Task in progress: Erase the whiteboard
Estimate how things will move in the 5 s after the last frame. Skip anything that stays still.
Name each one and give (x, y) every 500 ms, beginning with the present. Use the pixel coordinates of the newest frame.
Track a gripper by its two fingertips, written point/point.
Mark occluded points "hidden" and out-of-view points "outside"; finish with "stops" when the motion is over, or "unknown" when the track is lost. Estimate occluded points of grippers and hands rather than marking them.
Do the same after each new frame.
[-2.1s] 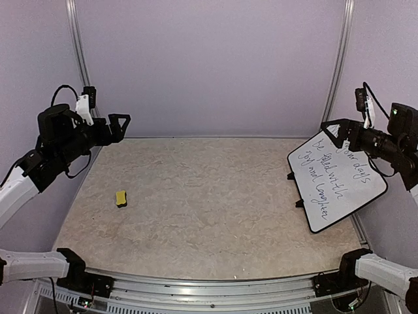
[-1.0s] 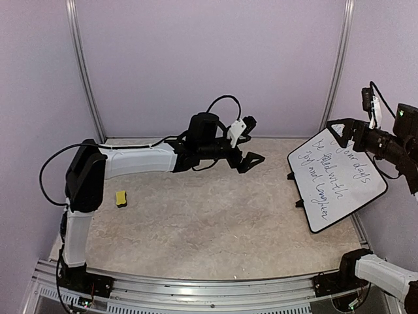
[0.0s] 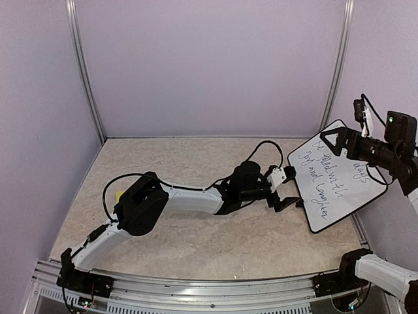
robot's left gripper: (290, 176)/(299, 200) (255, 179)/(268, 194) (216, 170)/(237, 181) (190, 181)/(214, 190) (176, 180)/(200, 187) (169, 176)/(194, 183) (166, 174)/(191, 180) (163, 174)/(189, 180) stops
robot's right gripper: (322, 134)/(340, 138) (295, 164)/(317, 164) (270, 187)/(288, 170) (287, 209)/(298, 190) (294, 208)/(300, 196) (295, 206)/(299, 198) (295, 207)/(299, 201) (299, 210)/(303, 203) (289, 202)/(293, 196) (294, 200)/(296, 196) (303, 205)/(305, 201)

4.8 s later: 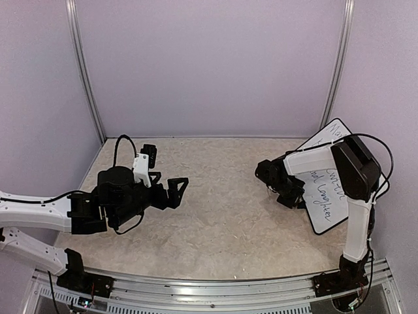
whiteboard with black frame: (334, 175) (335, 176) (337, 176) (337, 176) (337, 176) (337, 176) (337, 176) (337, 175) (338, 174) (331, 169) (313, 163)
robot's right gripper: (299, 200)/(302, 197) (304, 207)/(307, 202) (287, 182)/(294, 175) (272, 163)/(284, 164) (284, 177)/(296, 185) (290, 180)/(300, 188) (288, 178)/(295, 185) (292, 179)/(297, 184) (294, 181)/(294, 181) (286, 182)/(287, 183) (269, 183)/(270, 184)

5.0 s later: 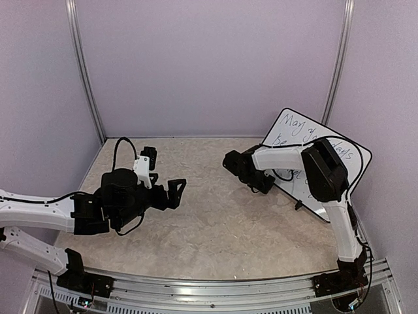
whiteboard with black frame: (312, 162) (287, 156) (267, 151) stops
robot's left gripper: (158, 176)/(185, 181) (146, 171)/(173, 173) (140, 170)/(168, 170) (137, 169)/(163, 168) (127, 174)/(152, 165) (116, 188)/(139, 178) (111, 194)/(134, 184) (109, 199)/(131, 190) (110, 196)/(132, 188) (113, 195)/(129, 192) (115, 196)/(128, 195)
robot's right gripper: (267, 183)/(268, 183) (244, 181)/(245, 182) (229, 181)/(231, 182) (222, 181)/(241, 186) (222, 161)/(252, 162) (231, 146)/(262, 140) (235, 152)/(266, 145) (235, 154)/(266, 147) (230, 156)/(260, 147) (228, 154)/(258, 146) (228, 153)/(257, 144)

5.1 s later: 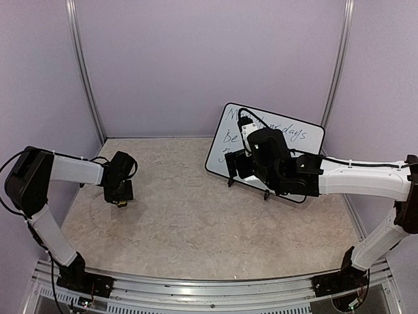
whiteboard with black frame: (265, 152) (265, 152) (265, 152) (265, 152) (265, 152) (265, 152) (265, 152) (265, 152) (265, 152) (264, 153) (253, 157)
yellow and black eraser: (121, 199) (122, 199) (122, 199) (124, 197) (132, 190) hidden hidden (150, 168) (150, 168) (150, 168) (148, 166)
robot's left gripper: (115, 196)/(128, 195) (116, 196)/(127, 195) (116, 197)/(127, 196) (119, 197)/(126, 196) (127, 187)/(134, 186) (148, 172)/(155, 171) (148, 169)/(156, 168) (145, 168)/(153, 167) stops
robot's right gripper: (228, 154)/(258, 145) (229, 157)/(259, 147) (230, 157)/(259, 147) (230, 157)/(260, 147) (238, 165)/(266, 157) (254, 193)/(277, 193) (256, 196)/(276, 200) (258, 197)/(273, 201) (265, 197)/(268, 198) (263, 198)/(265, 199) (250, 208)/(252, 208)

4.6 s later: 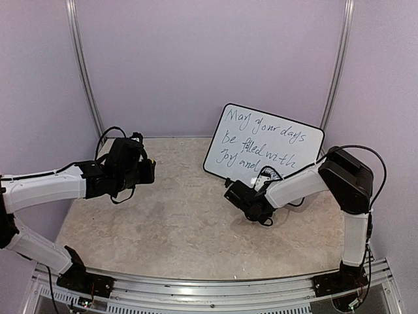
whiteboard with black frame: (263, 153) (250, 158) (236, 163) (222, 168) (222, 168) (221, 168) (221, 168) (221, 168) (222, 170) (223, 173) (224, 177)
yellow and black eraser: (150, 168) (147, 165) (143, 161) (140, 158) (148, 156) (151, 147) (156, 140) (161, 139) (162, 138) (160, 137) (170, 130)
robot's left gripper: (145, 168)/(153, 167) (143, 164)/(151, 163) (135, 157)/(142, 156) (136, 158)/(143, 156) (144, 156)/(151, 155) (149, 145)/(157, 145) (153, 137)/(160, 137) (157, 134)/(164, 135) (156, 133)/(163, 135) (159, 136)/(166, 137) (168, 129)/(174, 131)
robot's right gripper: (261, 200)/(263, 200) (244, 208)/(247, 209) (225, 218)/(238, 218) (210, 211)/(238, 202) (252, 138)/(275, 133) (270, 146)/(285, 143) (268, 160)/(276, 157) (279, 147)/(291, 143) (271, 158)/(283, 156) (273, 172)/(276, 171) (278, 174)/(280, 173)

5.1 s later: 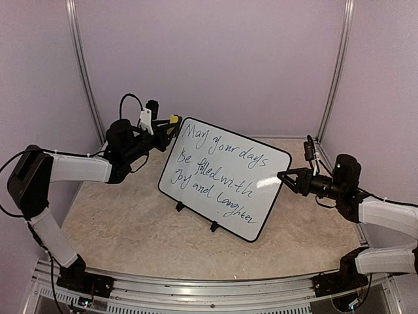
yellow and black eraser: (174, 126) (187, 126) (184, 130) (181, 130) (180, 130) (180, 130) (179, 132) (178, 133) (177, 125) (178, 128) (178, 133)
robot's left gripper: (172, 122)/(178, 125) (184, 122)/(189, 125) (183, 127)/(187, 130) (178, 129)/(183, 132) (177, 127)/(182, 129) (178, 127)/(183, 130) (179, 127)/(184, 130) (176, 129)/(180, 132) (176, 130)/(182, 133) (178, 140)/(183, 143) (176, 130)/(182, 133)
robot's right gripper: (278, 174)/(282, 172) (274, 179)/(275, 179) (268, 171)/(277, 167) (268, 116)/(283, 110) (255, 137)/(263, 135) (251, 139)/(255, 139) (246, 140)/(246, 140) stops

